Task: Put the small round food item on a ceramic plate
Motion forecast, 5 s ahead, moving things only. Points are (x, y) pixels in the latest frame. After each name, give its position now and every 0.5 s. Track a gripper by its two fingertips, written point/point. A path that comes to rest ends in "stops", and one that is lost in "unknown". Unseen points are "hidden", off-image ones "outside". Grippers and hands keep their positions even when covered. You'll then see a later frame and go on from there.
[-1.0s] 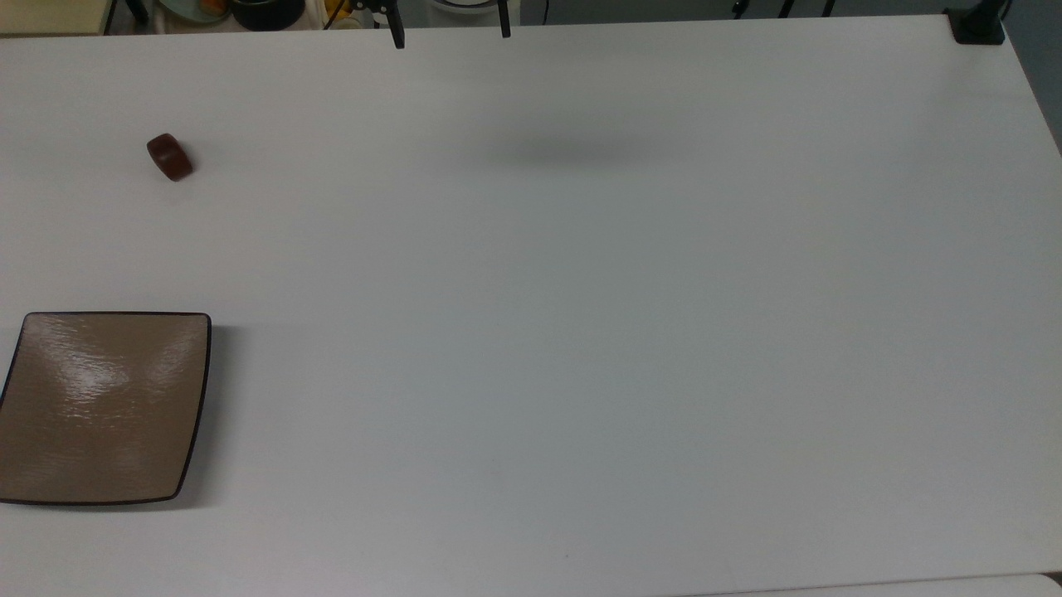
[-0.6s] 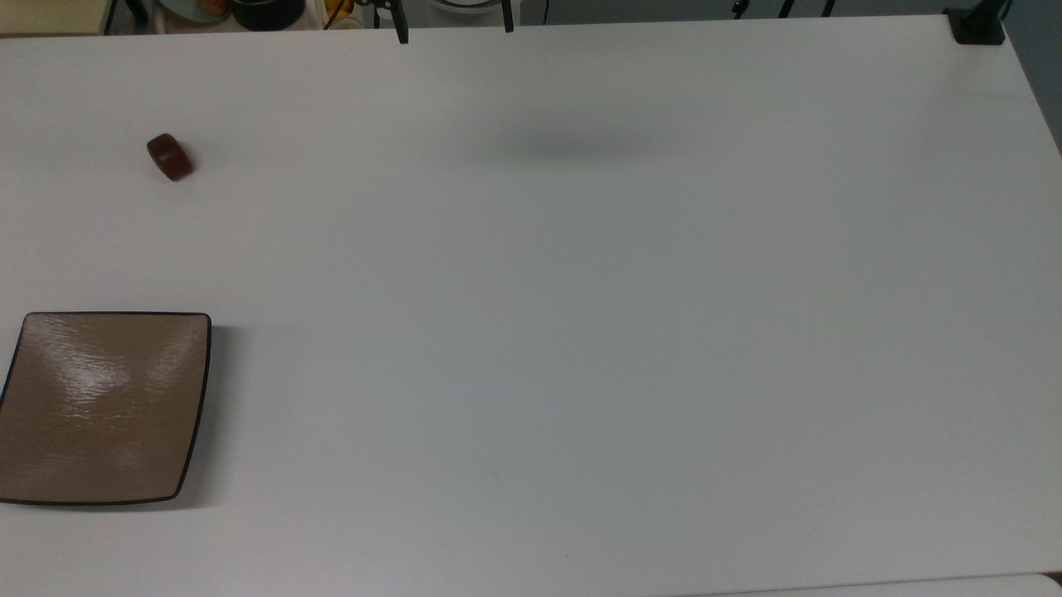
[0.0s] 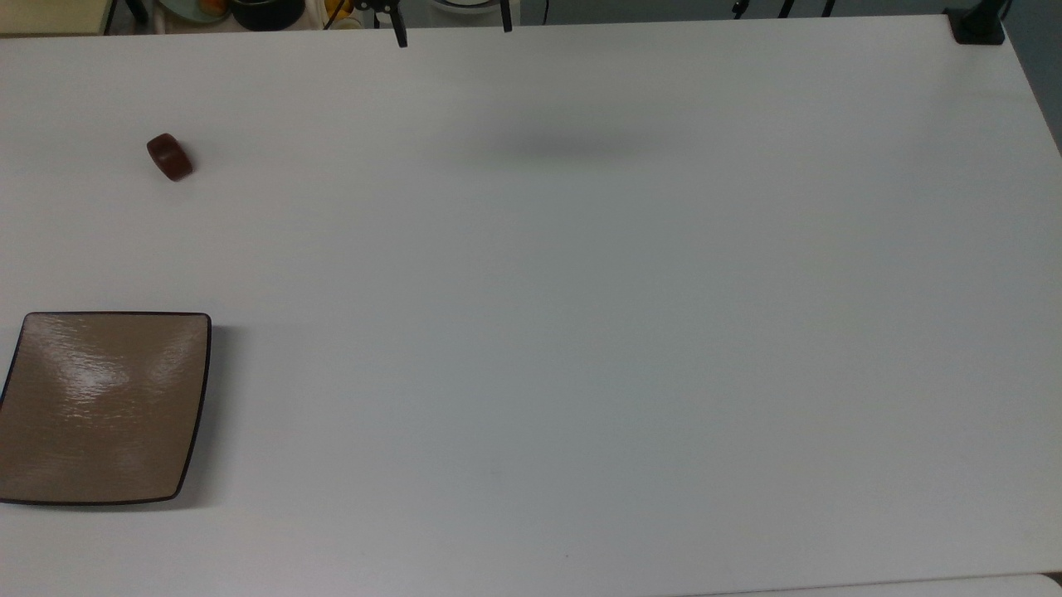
small reddish-brown food piece: (169, 158) (169, 158) (169, 158) (169, 158) (169, 158) (169, 158) (169, 158) (169, 158) (169, 158) (167, 155) (143, 134)
gripper: (406, 41)/(500, 27) (350, 39)/(436, 5) (283, 19)/outside (208, 44)/(296, 20) (167, 107)/(247, 82) (141, 137)/(214, 112) (138, 158)/(207, 137) (139, 168)/(202, 147) (157, 166)/(186, 156) (166, 163)/(176, 160) (141, 137)/(150, 134)

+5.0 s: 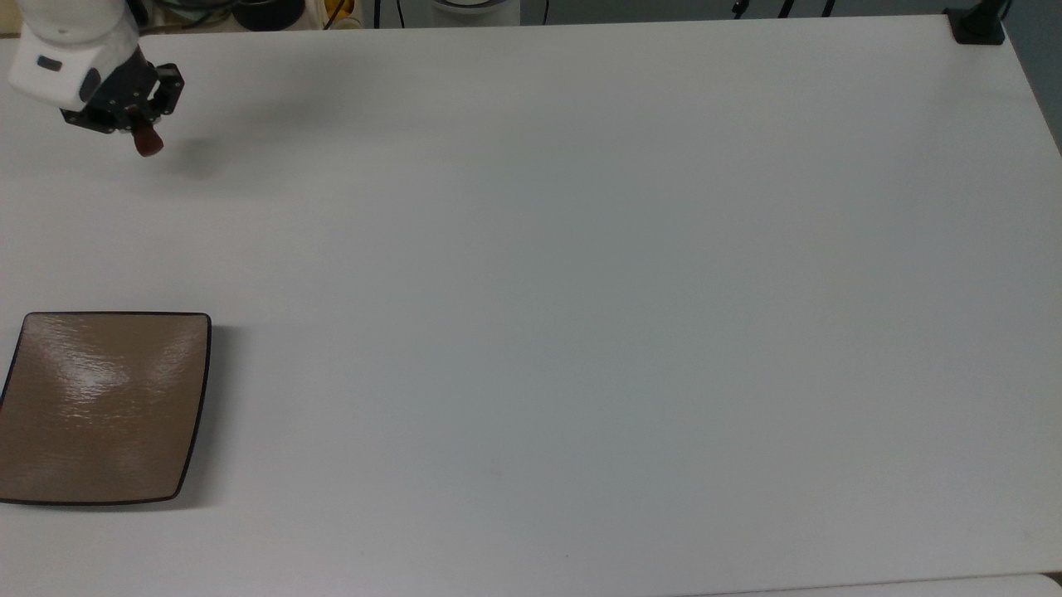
small reddish-brown food piece: (143, 134) (131, 143) (122, 202) (103, 289) (105, 362) (120, 400) stops
gripper: (141, 138)/(150, 135) (126, 145)/(137, 143) (123, 204)/(135, 204) (98, 301)/(109, 303) (95, 378)/(106, 380) (92, 388)/(130, 395) (73, 381)/(156, 397) (51, 346)/(142, 363) (88, 140)/(190, 149) outside outside

